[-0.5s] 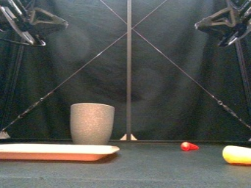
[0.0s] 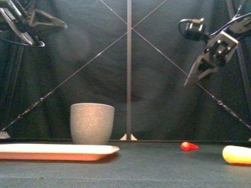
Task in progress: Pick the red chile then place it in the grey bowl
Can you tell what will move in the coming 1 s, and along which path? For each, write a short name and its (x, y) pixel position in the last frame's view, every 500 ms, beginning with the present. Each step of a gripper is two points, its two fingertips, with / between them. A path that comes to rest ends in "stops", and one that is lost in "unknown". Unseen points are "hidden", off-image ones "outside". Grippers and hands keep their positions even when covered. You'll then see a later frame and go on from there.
robot's right gripper: (185, 82)/(185, 82) (197, 125)/(190, 126) (188, 140)/(183, 138)

